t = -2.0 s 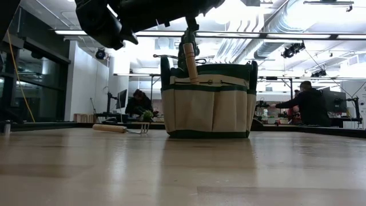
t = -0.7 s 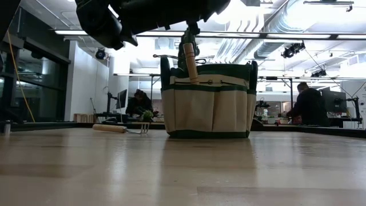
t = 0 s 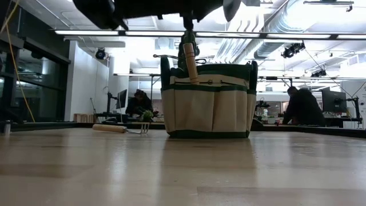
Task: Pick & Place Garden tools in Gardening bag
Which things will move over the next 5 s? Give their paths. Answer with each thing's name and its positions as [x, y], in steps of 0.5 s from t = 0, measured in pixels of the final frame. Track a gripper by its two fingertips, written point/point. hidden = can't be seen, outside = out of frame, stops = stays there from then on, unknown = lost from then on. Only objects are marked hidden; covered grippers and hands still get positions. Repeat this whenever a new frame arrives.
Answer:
wooden-handled trowel: [231, 0] [242, 0] [259, 0] [258, 22] [258, 43] [248, 47] [237, 50] [234, 58] [232, 68] [230, 77] [228, 81]
robot's left gripper: outside outside [196, 12]/[195, 1] [143, 14]/[138, 3] [132, 19]/[126, 8] [131, 17]/[124, 6] [132, 18]/[125, 7] [131, 17]/[123, 5] [132, 19]/[124, 8] stops
robot's right gripper: outside outside outside outside outside outside [231, 4]/[227, 6] [232, 5]/[228, 6] [230, 13]/[226, 15] [219, 44]/[216, 45] [217, 50]/[211, 53]

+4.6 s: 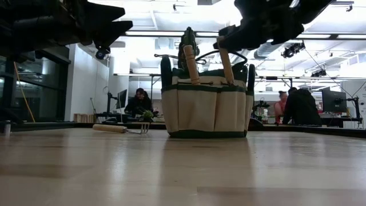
wooden-handled trowel: [229, 79] [227, 81] [225, 83] [224, 85] [224, 85] [224, 85] [224, 85] [228, 89] [232, 92] [232, 92] [236, 94]
garden tool with grooved wooden handle: [196, 85] [196, 85] [196, 85] [196, 85] [196, 85] [196, 85] [196, 85] [199, 85] [202, 85] [204, 85] [212, 86]
robot's left gripper: [132, 21]/[124, 9] [132, 21]/[124, 9] [132, 21]/[124, 9] [132, 22]/[124, 10] [132, 22]/[124, 10] [132, 23]/[124, 11] [132, 26]/[124, 14] [132, 27]/[124, 15] [132, 28]/[124, 16] stops
robot's right gripper: [218, 45]/[215, 46] [217, 46]/[211, 50] [221, 31]/[216, 35] [229, 6]/[220, 13] [202, 25]/[202, 25] [190, 41]/[190, 41] [199, 48]/[199, 48] [209, 60]/[209, 60] [224, 55]/[224, 55] [216, 47]/[216, 47] [228, 64]/[228, 64]

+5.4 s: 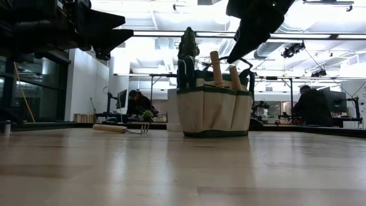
garden tool with grooved wooden handle: [219, 87] [219, 87] [219, 87] [219, 87] [219, 87] [219, 87] [219, 87] [219, 87] [218, 87] [214, 85] [215, 80]
robot's right gripper: [229, 62]/[229, 62] [227, 52]/[227, 52] [225, 48]/[224, 48] [227, 59]/[225, 57] [224, 65]/[222, 62] [223, 64]/[222, 63] [228, 64]/[225, 58] [223, 71]/[221, 65] [219, 66]/[219, 65] [212, 59]/[212, 59] [221, 42]/[220, 42]

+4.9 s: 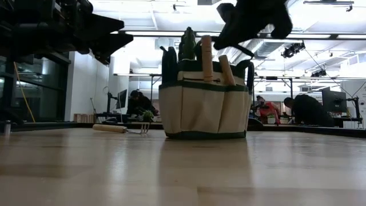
beige and green canvas gardening bag: [206, 98] [223, 96] [241, 94] [253, 95] stops
wooden-handled trowel: [232, 92] [256, 89] [278, 88] [288, 88] [287, 88] stops
garden tool with grooved wooden handle: [208, 81] [241, 76] [269, 74] [281, 74] [280, 74] [279, 74] stops
robot's left gripper: [132, 35]/[123, 23] [138, 37]/[132, 26] [161, 48]/[158, 39] [172, 45]/[170, 38] [172, 46]/[170, 38] [172, 51]/[172, 45] [188, 67]/[191, 65] [188, 76]/[189, 73] [188, 75]/[190, 72] [216, 84]/[219, 83] [232, 91]/[236, 91]
robot's right gripper: [217, 47]/[217, 47] [237, 30]/[237, 30] [261, 30]/[261, 30] [266, 32]/[265, 32] [259, 24]/[256, 25] [267, 17]/[258, 23] [298, 42]/[293, 49] [316, 50]/[313, 56] [299, 52]/[299, 52] [271, 60]/[270, 60] [283, 67]/[283, 67]

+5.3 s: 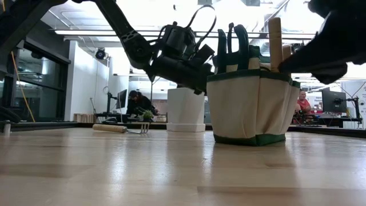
beige and green canvas gardening bag: [253, 96] [253, 95] [258, 94] [264, 93] [280, 92] [291, 92] stops
wooden-handled trowel: [285, 88] [287, 88] [292, 86] [292, 87] hidden hidden hidden hidden hidden hidden hidden
garden tool with grooved wooden handle: [277, 74] [281, 73] [291, 71] [301, 70] [317, 69] [331, 70] [336, 71] stops
robot's left gripper: [234, 92]/[237, 92] [232, 102]/[233, 100] [228, 112]/[228, 109] [225, 123]/[223, 119] [236, 117]/[233, 112] [248, 103]/[247, 98] [237, 116]/[236, 112] [186, 117]/[183, 120] [143, 127]/[139, 130] [117, 113]/[113, 117] [113, 116]/[108, 119]
robot's right gripper: [280, 68]/[280, 68] [292, 91]/[292, 91] [301, 95]/[301, 95] [292, 99]/[292, 99] [280, 100]/[280, 100] [266, 94]/[266, 94] [272, 78]/[272, 78] [276, 74]/[276, 74] [279, 73]/[279, 73] stops

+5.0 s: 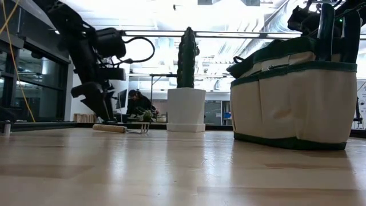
wooden-handled hand rake: [121, 128] [121, 128] [120, 128] [121, 125] [140, 102] [163, 63] [167, 55] [172, 48] [175, 46] [178, 43] [180, 43]
robot's left gripper: [113, 116]/[108, 119] [110, 125]/[103, 129] [107, 131]/[102, 134] [105, 132]/[104, 132] [124, 107]/[123, 107] [152, 61]/[151, 60] [157, 56]/[157, 55] [158, 54]/[158, 52] [162, 49]/[163, 46] [164, 47]/[165, 44] [165, 45]/[166, 42]
robot's right gripper: [280, 74]/[280, 74] [281, 74]/[281, 74] [281, 65]/[281, 65] [272, 42]/[272, 42] [264, 21]/[263, 24] [242, 10]/[239, 17] [216, 10]/[215, 9] [199, 37]/[199, 24] [197, 48]/[195, 34] [198, 48]/[196, 40] [198, 44]/[198, 44]

